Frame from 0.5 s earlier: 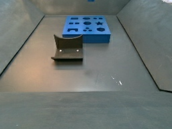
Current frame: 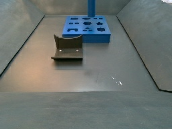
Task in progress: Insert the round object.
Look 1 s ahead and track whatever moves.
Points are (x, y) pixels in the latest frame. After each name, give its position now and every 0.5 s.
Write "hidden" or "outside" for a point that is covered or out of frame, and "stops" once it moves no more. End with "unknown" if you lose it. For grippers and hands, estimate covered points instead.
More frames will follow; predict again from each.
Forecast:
blue round peg: (91, 8) (89, 11) (86, 13)

